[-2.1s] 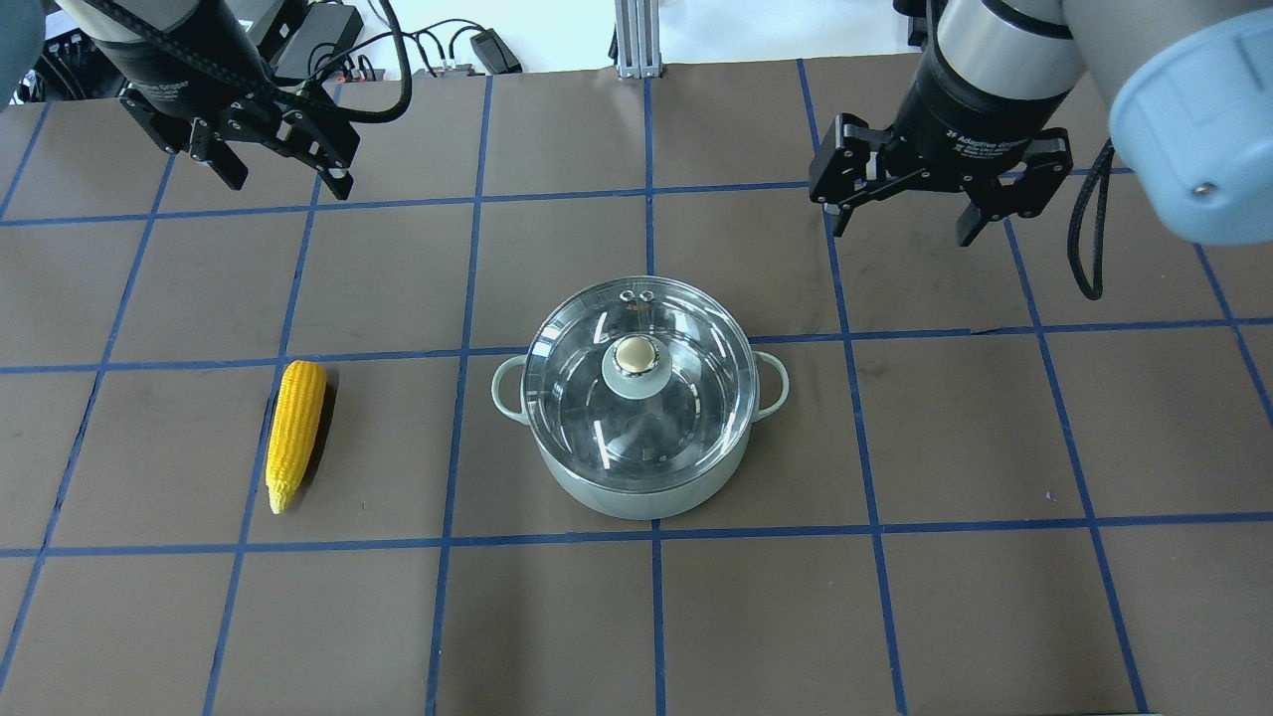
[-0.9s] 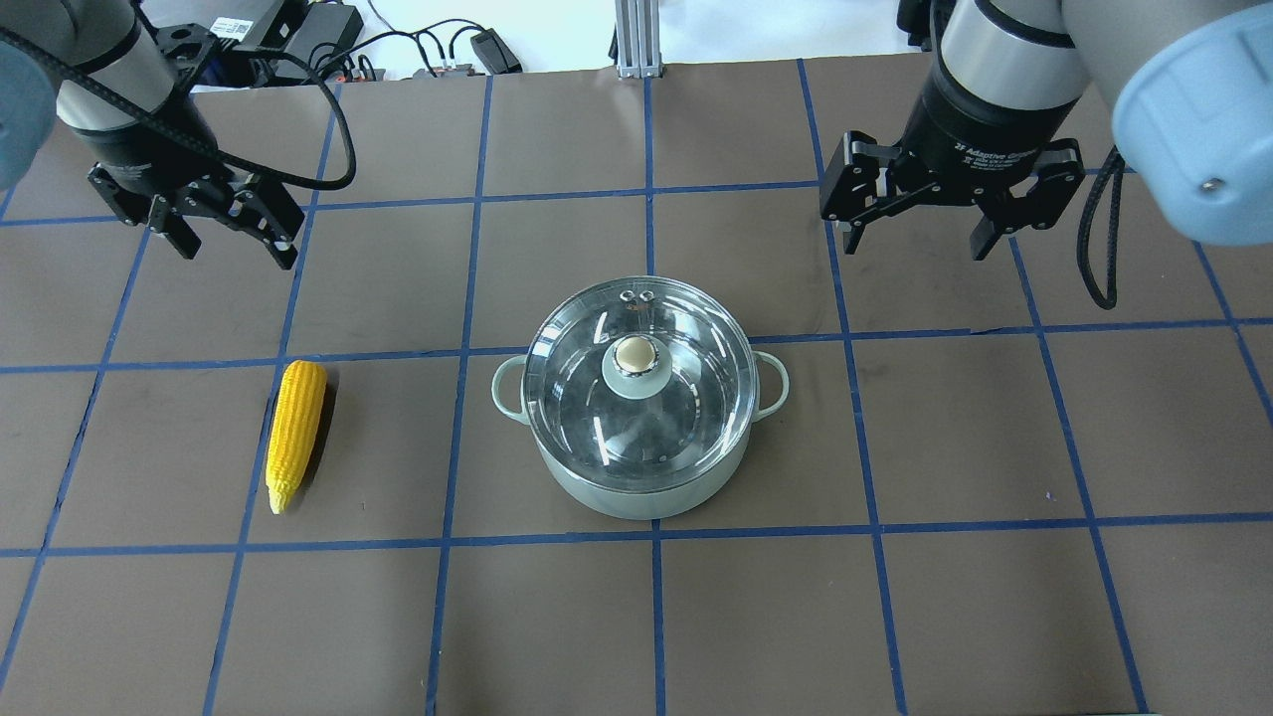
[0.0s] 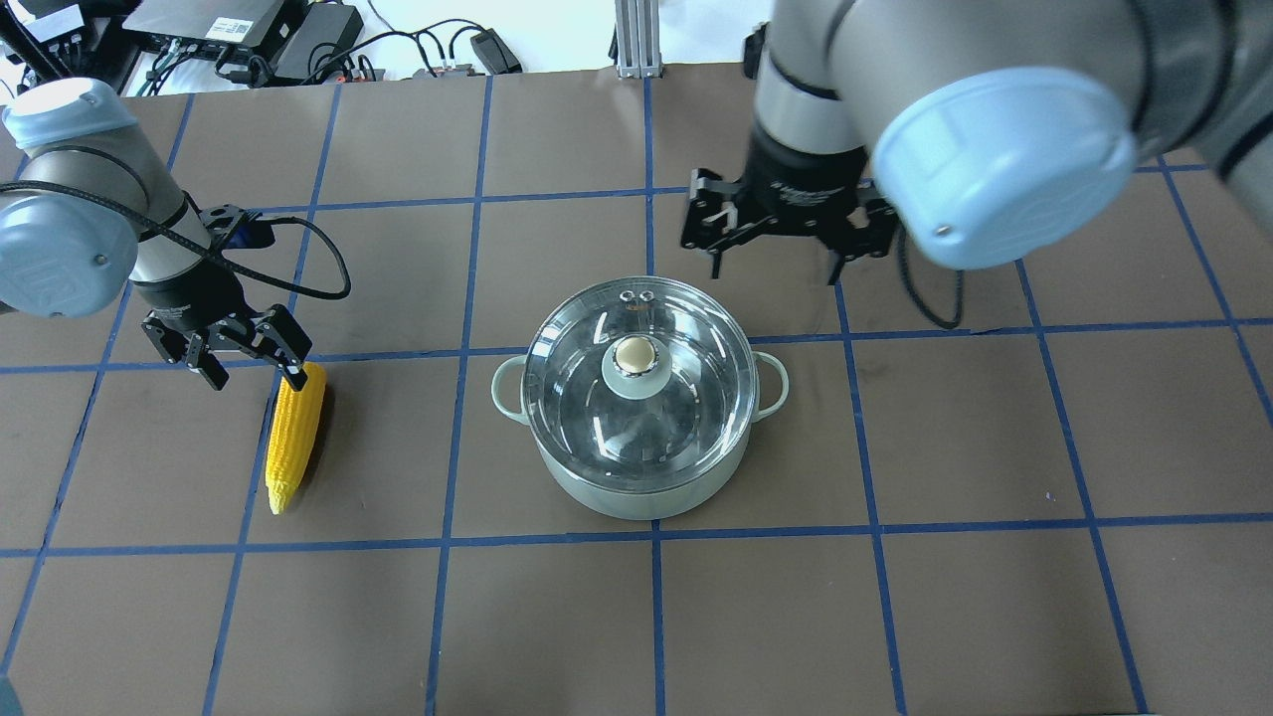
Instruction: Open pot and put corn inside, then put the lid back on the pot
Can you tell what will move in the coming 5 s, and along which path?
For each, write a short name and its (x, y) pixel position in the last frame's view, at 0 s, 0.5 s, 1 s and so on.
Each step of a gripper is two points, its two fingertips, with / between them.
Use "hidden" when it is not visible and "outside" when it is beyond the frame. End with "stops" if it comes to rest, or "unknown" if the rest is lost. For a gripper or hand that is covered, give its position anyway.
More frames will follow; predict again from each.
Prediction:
yellow corn cob: (296, 434) (296, 434) (296, 434) (296, 434) (291, 436) (274, 437) (259, 404) (263, 383) (291, 376) (303, 372) (331, 367)
glass pot lid with knob: (640, 384) (640, 384) (640, 384) (640, 384) (640, 384) (641, 384) (642, 384) (642, 384) (641, 384) (644, 371) (736, 320)
robot's left gripper: (226, 382)/(299, 382) (252, 394)/(320, 394) (271, 397)/(335, 398) (275, 401)/(338, 402) (274, 405)/(327, 402) (259, 406)/(294, 403) (227, 368)/(256, 364) (265, 335)/(296, 331) (286, 332)/(316, 327) (288, 331)/(319, 327) (313, 326)/(344, 322)
robot's right gripper: (738, 270)/(845, 277) (581, 331)/(675, 337) (584, 361)/(674, 360) (595, 375)/(676, 373) (611, 373)/(667, 372) (613, 360)/(669, 361) (616, 352)/(668, 354) (618, 355)/(669, 357) (618, 357)/(663, 358) (617, 335)/(664, 337) (701, 284)/(754, 287)

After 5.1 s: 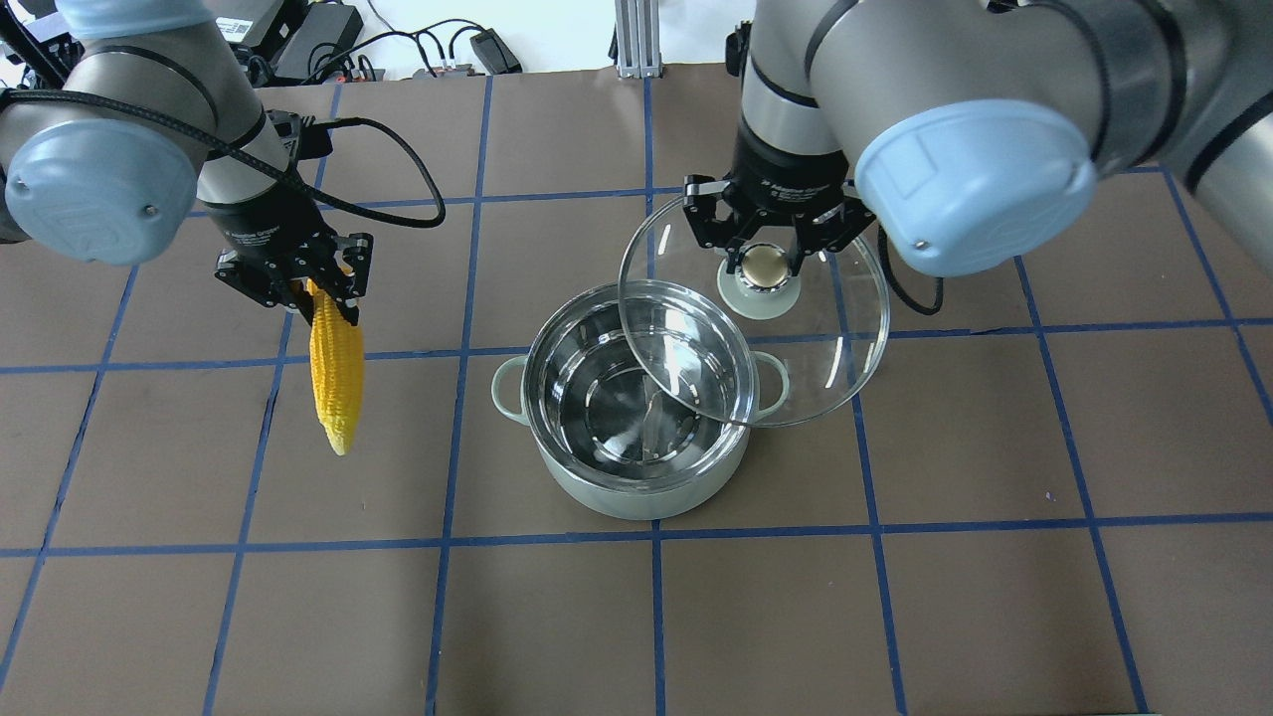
yellow corn cob: (336, 366) (462, 351) (563, 366) (602, 397) (619, 403) (627, 401) stops
glass pot lid with knob: (754, 310) (874, 286) (909, 280) (918, 279) (922, 283) (923, 288) (923, 294) (833, 326) (726, 349) (659, 357) (641, 366)
robot's left gripper: (323, 323)/(354, 319) (440, 306)/(470, 300) (544, 316)/(575, 309) (589, 350)/(618, 348) (612, 361)/(641, 360) (600, 350)/(656, 347) (537, 275)/(622, 278) (385, 180)/(476, 187) (299, 158)/(395, 162) (300, 199)/(396, 203) (304, 230)/(397, 234)
robot's right gripper: (732, 271)/(785, 273) (869, 242)/(927, 241) (889, 241)/(948, 240) (898, 241)/(957, 239) (902, 243)/(963, 242) (904, 249)/(964, 248) (902, 254)/(962, 252) (853, 276)/(910, 275) (684, 310)/(736, 306) (627, 324)/(676, 321) (610, 335)/(658, 336)

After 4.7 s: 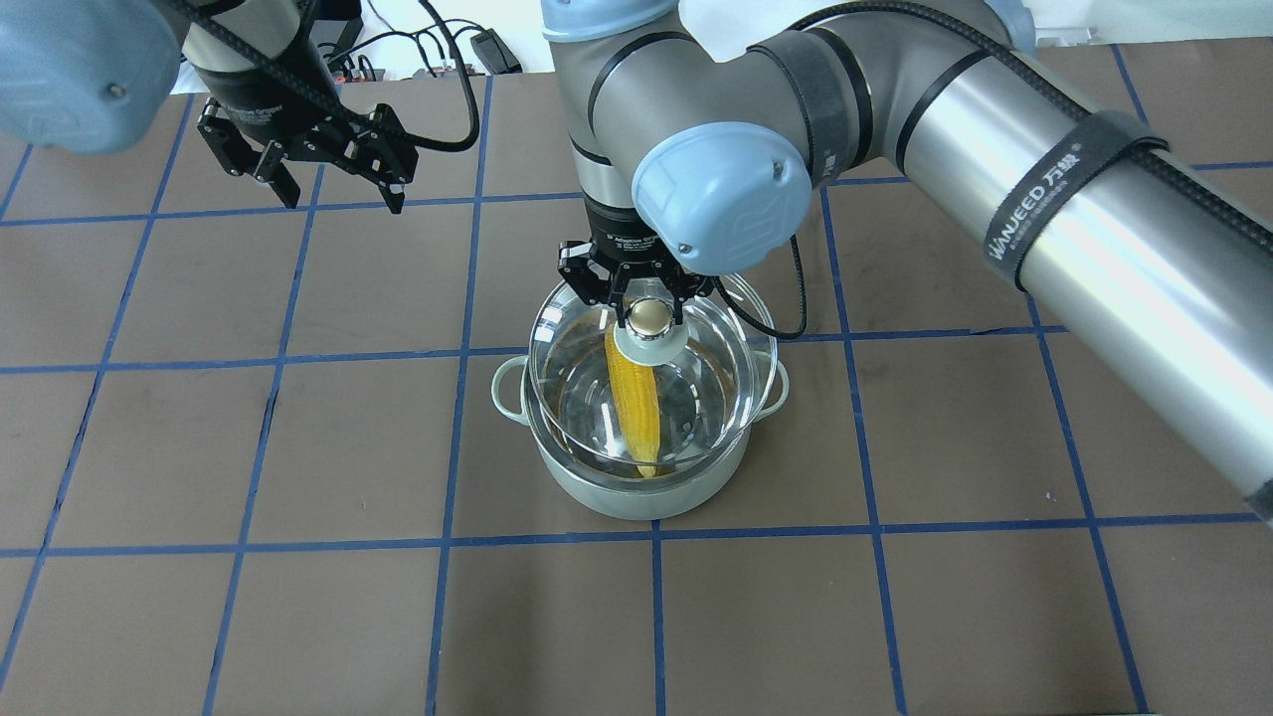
glass pot lid with knob: (652, 360) (638, 371) (640, 379) stops
robot's right gripper: (616, 328)/(663, 328) (613, 344)/(659, 346) (615, 350)/(661, 352) (613, 345)/(660, 347) (613, 345)/(659, 346) (614, 348)/(660, 350) (608, 349)/(667, 352) (600, 333)/(675, 337) (604, 317)/(692, 322) (685, 265)/(787, 272) (833, 214)/(945, 220)

